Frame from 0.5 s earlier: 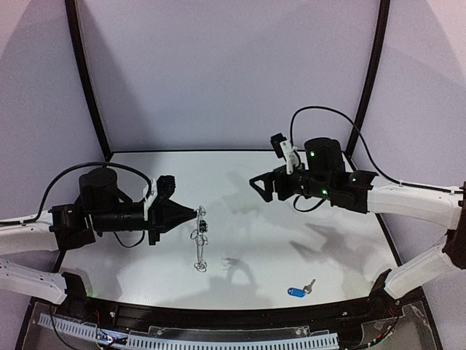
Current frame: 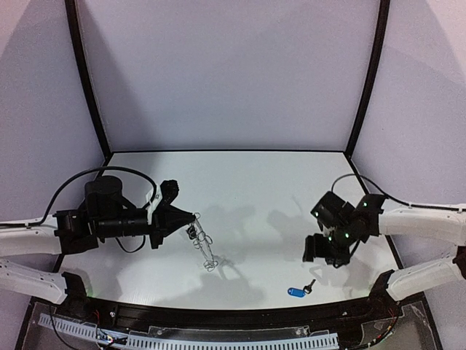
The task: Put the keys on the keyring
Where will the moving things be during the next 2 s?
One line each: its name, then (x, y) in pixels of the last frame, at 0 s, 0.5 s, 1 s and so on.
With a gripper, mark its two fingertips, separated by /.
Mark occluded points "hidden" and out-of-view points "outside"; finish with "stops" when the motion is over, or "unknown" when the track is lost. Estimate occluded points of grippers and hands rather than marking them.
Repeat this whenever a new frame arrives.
metal ring plate with keyrings: (203, 242) (204, 239) (204, 236) (204, 234) (215, 232)
left gripper: (195, 219)/(195, 215) (197, 220)/(197, 217) (198, 221)/(199, 217) (200, 222)/(201, 218) (194, 233)/(210, 210)
right gripper: (304, 261)/(313, 260) (293, 281)/(307, 286) (285, 264)/(288, 264) (278, 247)/(269, 242) (289, 234)/(282, 228)

